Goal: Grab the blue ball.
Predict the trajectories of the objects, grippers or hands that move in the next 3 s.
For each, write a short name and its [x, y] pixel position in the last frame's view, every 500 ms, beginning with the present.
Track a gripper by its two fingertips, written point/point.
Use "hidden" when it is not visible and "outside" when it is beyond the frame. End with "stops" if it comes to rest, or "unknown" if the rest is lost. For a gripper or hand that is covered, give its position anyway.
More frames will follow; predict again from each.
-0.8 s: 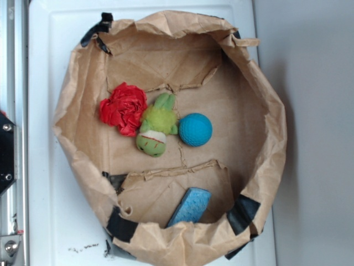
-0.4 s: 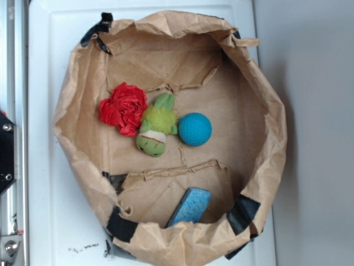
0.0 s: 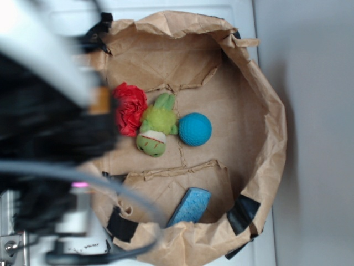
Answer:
blue dimpled ball: [195, 130] [195, 130] [195, 130] [195, 130] [189, 130] [182, 130] [175, 130]
robot's right gripper: [80, 138]/[68, 231] [118, 139]/[102, 230] [134, 133]/[122, 217] [178, 106]/[178, 171] [208, 116]/[210, 169] [243, 121]/[246, 159] [225, 144]/[225, 165]

